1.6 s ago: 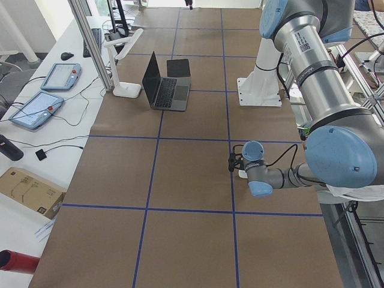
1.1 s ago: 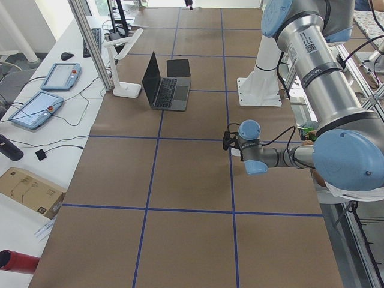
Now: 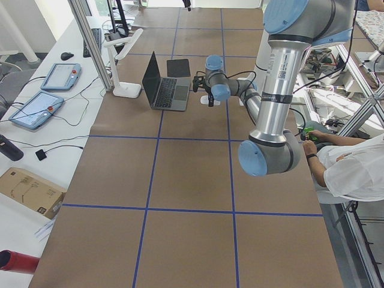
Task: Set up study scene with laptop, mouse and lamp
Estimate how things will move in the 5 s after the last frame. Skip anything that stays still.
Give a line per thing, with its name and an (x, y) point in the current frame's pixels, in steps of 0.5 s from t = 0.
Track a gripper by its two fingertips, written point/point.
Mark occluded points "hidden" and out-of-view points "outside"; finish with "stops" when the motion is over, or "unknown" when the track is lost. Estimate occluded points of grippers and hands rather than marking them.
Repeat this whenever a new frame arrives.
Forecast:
white computer mouse: (210, 100) (196, 80) (186, 65) (182, 62) (182, 64) (181, 65) stops
robot's left gripper: (210, 106)/(211, 97) (195, 84)/(196, 76) (186, 68)/(186, 62) (180, 65)/(181, 60) (179, 67)/(179, 62) (181, 69)/(181, 63) (181, 69)/(181, 63) (181, 70)/(180, 63) (179, 64)/(179, 56) (175, 71)/(176, 61) (171, 99)/(175, 88)

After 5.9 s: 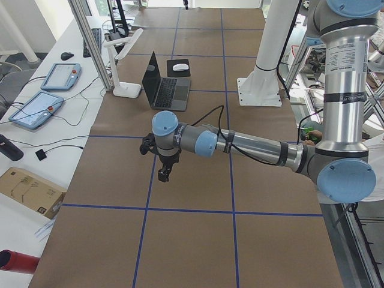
robot's left gripper: (167, 180)/(176, 163) (166, 196)/(174, 177) (169, 203)/(176, 184) (173, 211)/(178, 190) (173, 214)/(177, 193) (171, 213)/(175, 192) (172, 213)/(175, 191) stops

